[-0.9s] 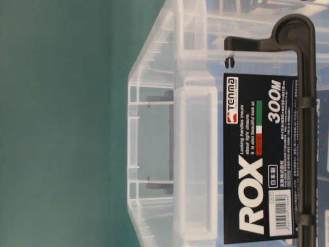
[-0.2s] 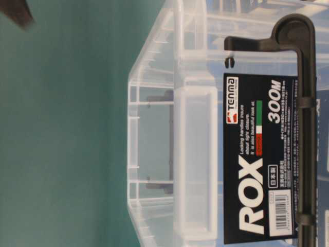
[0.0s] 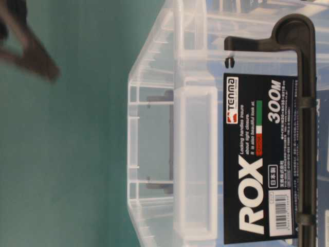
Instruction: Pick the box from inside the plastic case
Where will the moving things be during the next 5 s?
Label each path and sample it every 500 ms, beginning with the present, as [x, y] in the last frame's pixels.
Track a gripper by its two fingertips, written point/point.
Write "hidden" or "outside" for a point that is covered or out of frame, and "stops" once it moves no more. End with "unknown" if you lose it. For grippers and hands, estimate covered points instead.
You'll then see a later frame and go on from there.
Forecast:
small black and white box: [301, 172] [301, 172] [301, 172] [301, 172] [301, 172] [301, 172] [301, 172] hidden hidden hidden [135, 148]
black robot gripper: [57, 76]/[52, 72] [127, 147]/[123, 144] [198, 180]/[188, 173] [223, 197]/[208, 185] [247, 215]/[227, 196] [265, 214]/[243, 196] [282, 209]/[259, 193] [281, 200]/[260, 187] [276, 190]/[256, 180] [243, 186]/[228, 178] [132, 151]/[124, 144]

